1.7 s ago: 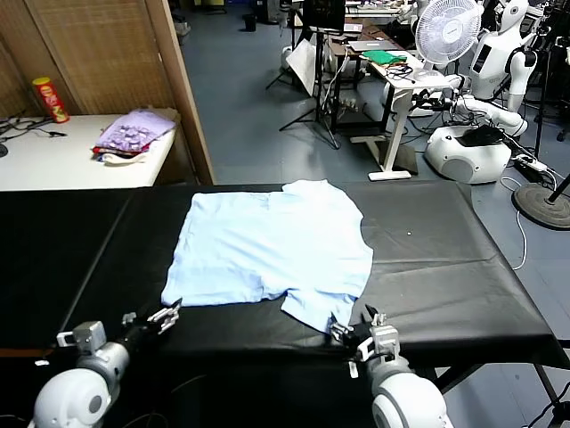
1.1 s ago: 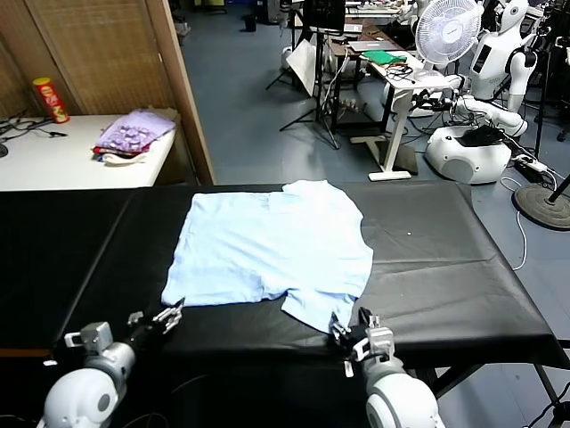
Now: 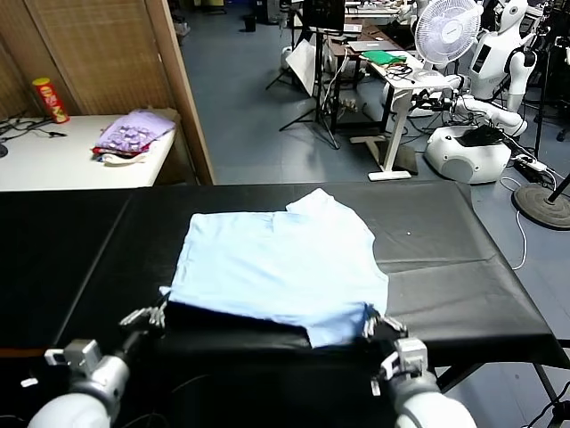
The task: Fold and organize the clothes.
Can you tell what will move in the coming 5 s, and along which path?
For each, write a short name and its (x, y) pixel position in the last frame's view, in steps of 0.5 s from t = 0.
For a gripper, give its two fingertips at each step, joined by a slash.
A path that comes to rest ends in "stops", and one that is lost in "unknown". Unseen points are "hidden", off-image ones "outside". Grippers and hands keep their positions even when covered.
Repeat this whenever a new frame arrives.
light blue T-shirt: (285, 267) (281, 253) (280, 247) (280, 247) (277, 251) (274, 266) (274, 282) stops
robot's left gripper: (169, 289)/(172, 289) (174, 268)/(177, 268) (167, 266)/(186, 266) (166, 285)/(196, 283) (177, 290)/(180, 290) (163, 306)/(166, 306) (140, 323)/(168, 327) (149, 270)/(182, 270) (172, 240)/(200, 237) (176, 241)/(196, 239) (184, 234)/(186, 234)
robot's right gripper: (350, 270)/(347, 271) (352, 252)/(349, 253) (377, 265)/(348, 275) (376, 281)/(356, 285) (372, 290)/(369, 290) (374, 323)/(370, 324) (398, 288)/(362, 296) (370, 224)/(340, 230) (343, 214)/(316, 220) (324, 219)/(315, 221) (326, 210)/(323, 211)

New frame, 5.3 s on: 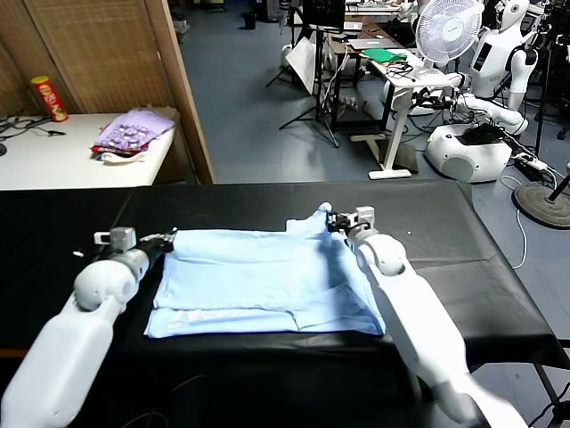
light blue T-shirt: (270, 278) (268, 286) (268, 300) (269, 300) (267, 298) (266, 296) (267, 292) (267, 290) (259, 290) (228, 288) (238, 289)
robot's left gripper: (174, 230)/(177, 230) (159, 250)/(162, 250) (156, 288)/(163, 289) (149, 280)/(182, 281) (166, 279)/(185, 277) (163, 267)/(165, 267) (144, 268)/(173, 266) (157, 294)/(182, 289) (155, 288)/(159, 288) (140, 273)/(143, 274) (250, 278)/(253, 279)
robot's right gripper: (336, 217)/(334, 218) (344, 252)/(342, 253) (359, 277)/(347, 280) (372, 253)/(341, 258) (355, 254)/(342, 256) (352, 252)/(349, 252) (378, 253)/(347, 255) (375, 248)/(342, 251) (379, 244)/(345, 248) (382, 250)/(348, 253) (386, 256)/(352, 258)

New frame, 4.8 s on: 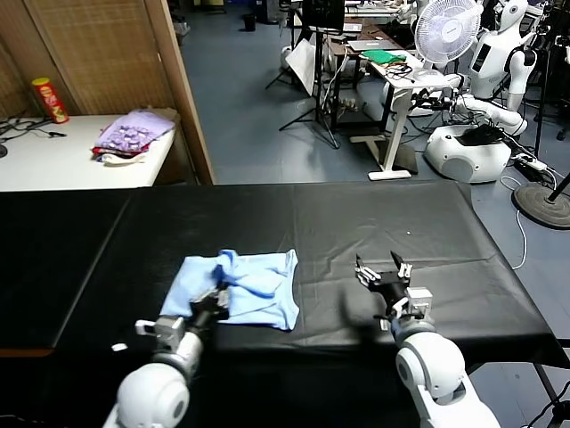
light blue T-shirt: (235, 289) (243, 290) (243, 290) (243, 289) (243, 289) (210, 285) (170, 281) (154, 279) (168, 281) (187, 284) (205, 278)
robot's left gripper: (226, 280)/(229, 281) (264, 279)/(267, 279) (268, 260)/(299, 259) (205, 269)/(238, 267) (183, 282)/(209, 270) (193, 285)/(201, 278) (165, 275)/(168, 275) (89, 233)/(94, 234) (222, 265)/(230, 267) (218, 245)/(255, 255) (197, 247)/(236, 255)
robot's right gripper: (388, 254)/(354, 257) (381, 256)/(347, 258) (336, 257)/(305, 265) (303, 255)/(276, 274) (312, 249)/(281, 259) (318, 244)/(286, 251) (343, 249)/(310, 255) (348, 252)/(315, 258) (330, 263)/(299, 270) (271, 272)/(243, 278) (245, 266)/(238, 268)

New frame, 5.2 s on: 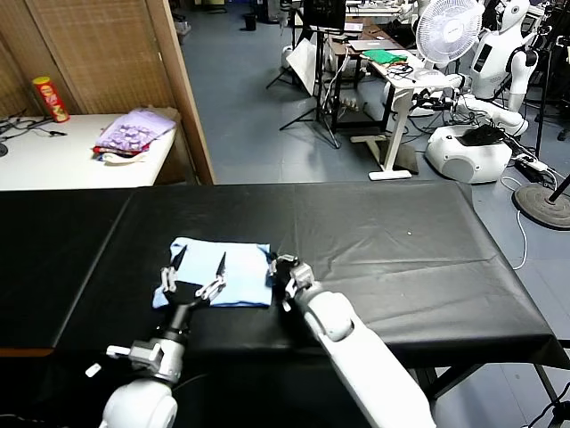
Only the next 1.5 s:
robot's left gripper: (189, 250)/(228, 257) (168, 267)/(206, 269) (142, 292)/(181, 290) (132, 336)/(172, 332)
robot's right gripper: (260, 255)/(257, 256) (308, 245)/(286, 260) (354, 276)/(320, 287) (387, 307)/(348, 313)

